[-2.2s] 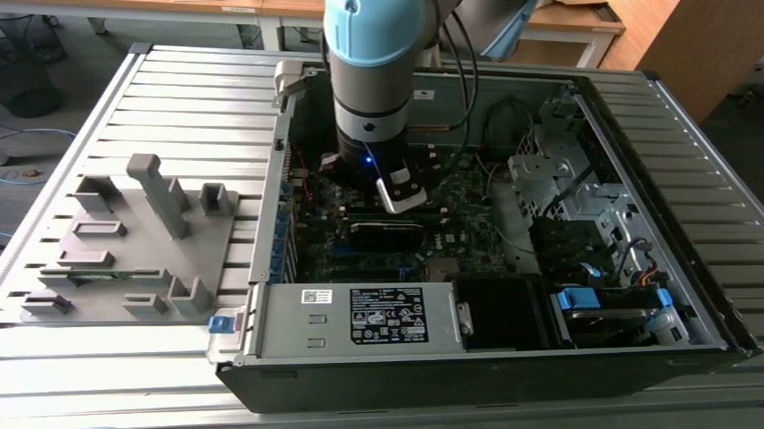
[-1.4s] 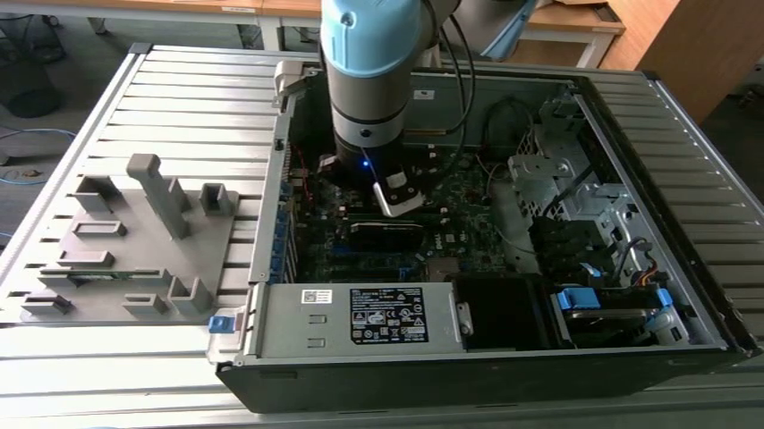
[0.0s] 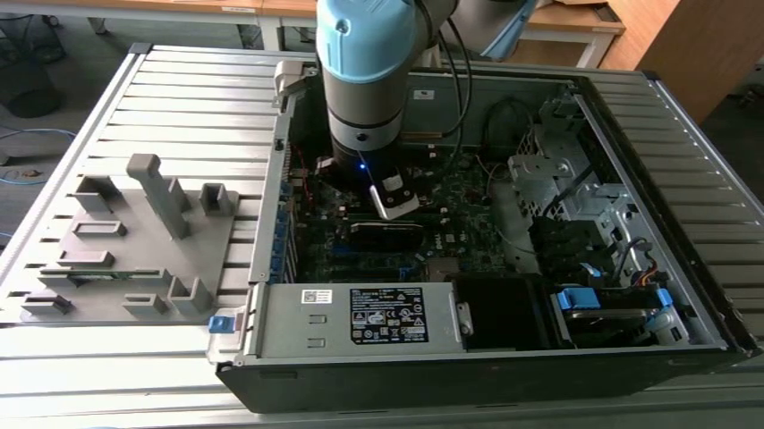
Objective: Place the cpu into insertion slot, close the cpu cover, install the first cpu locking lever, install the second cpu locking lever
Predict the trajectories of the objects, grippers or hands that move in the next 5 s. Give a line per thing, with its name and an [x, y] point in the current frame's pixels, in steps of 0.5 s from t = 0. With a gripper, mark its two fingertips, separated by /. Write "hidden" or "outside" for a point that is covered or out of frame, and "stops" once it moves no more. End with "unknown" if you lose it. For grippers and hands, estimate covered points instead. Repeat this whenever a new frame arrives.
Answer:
gripper: [371, 201]/[371, 201] [372, 198]/[371, 198] [372, 195]/[372, 195] [372, 195]/[372, 195] [376, 195]/[376, 195] [380, 195]/[380, 195] [381, 191]/[381, 191] [385, 190]/[385, 190] [391, 190]/[391, 190] [396, 189]/[396, 189] [400, 187]/[400, 187]

